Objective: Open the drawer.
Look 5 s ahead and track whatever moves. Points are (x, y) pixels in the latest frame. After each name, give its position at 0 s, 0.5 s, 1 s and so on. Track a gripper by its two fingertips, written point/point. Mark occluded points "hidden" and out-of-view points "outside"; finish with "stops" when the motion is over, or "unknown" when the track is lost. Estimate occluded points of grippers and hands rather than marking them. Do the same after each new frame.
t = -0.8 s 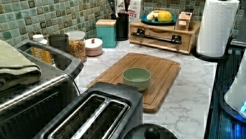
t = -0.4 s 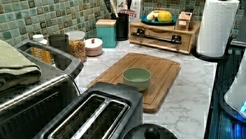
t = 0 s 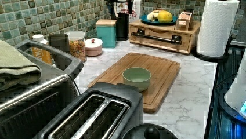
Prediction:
wooden drawer with black handle: (163, 35) (163, 35) (163, 35) (163, 35) (163, 35) (163, 35) (163, 35) (163, 35) (163, 35) (159, 38) (154, 42)
black robot gripper: (114, 19)/(130, 13) (126, 20)/(139, 15) (138, 21)/(148, 17) (147, 23)/(156, 19) (147, 30)/(155, 26) (144, 34)/(152, 29) (145, 39)/(154, 34) (148, 46)/(156, 40) (151, 52)/(158, 46) (144, 57)/(152, 50) (137, 62)/(147, 55)

